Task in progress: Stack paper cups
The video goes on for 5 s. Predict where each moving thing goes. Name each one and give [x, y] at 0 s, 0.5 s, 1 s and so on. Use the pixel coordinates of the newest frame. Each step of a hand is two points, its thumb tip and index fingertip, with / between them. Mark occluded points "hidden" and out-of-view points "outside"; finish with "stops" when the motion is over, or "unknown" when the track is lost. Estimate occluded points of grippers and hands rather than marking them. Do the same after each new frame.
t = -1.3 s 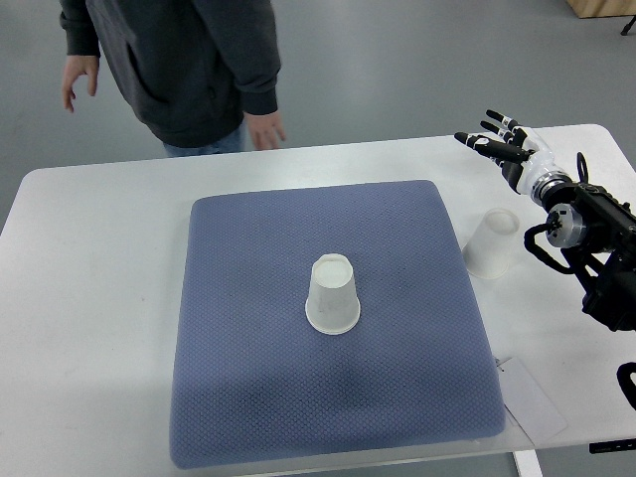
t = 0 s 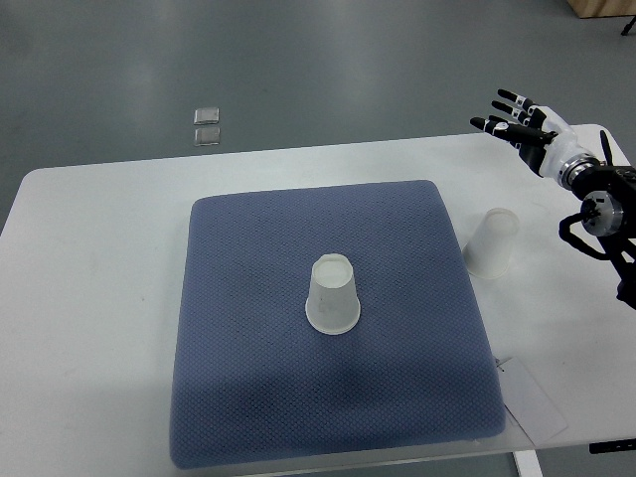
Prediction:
white paper cup: [491, 243] [491, 243] [491, 243] [491, 243] [491, 243] [458, 222] [402, 185] [358, 197] [323, 240] [329, 245] [333, 257]
white and black robot hand: [472, 121]/[492, 104] [495, 156]/[489, 107] [508, 203]/[474, 141] [511, 240]/[462, 188] [510, 245]/[471, 211] [477, 221]/[443, 198] [427, 183]/[386, 160] [383, 193]/[338, 175] [346, 234]/[298, 222] [351, 239]/[304, 228] [358, 250]/[302, 235]

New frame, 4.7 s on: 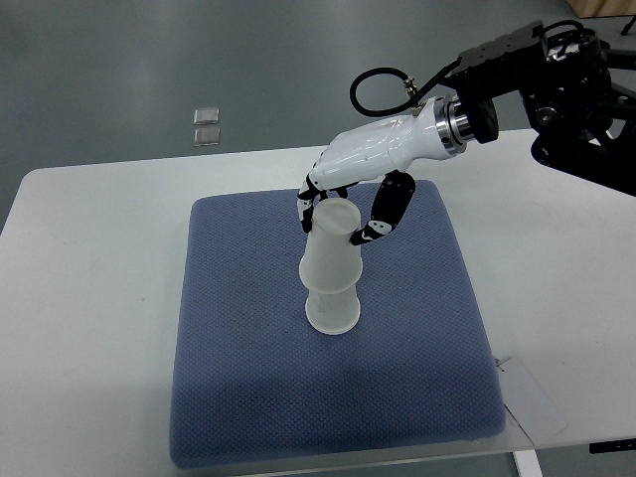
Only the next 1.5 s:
white paper cup: [332, 247] [334, 264] [333, 289] [333, 289]
white and black robot hand: [353, 241]/[306, 231] [362, 256]/[299, 237] [385, 210]/[308, 157] [425, 120]/[433, 70]

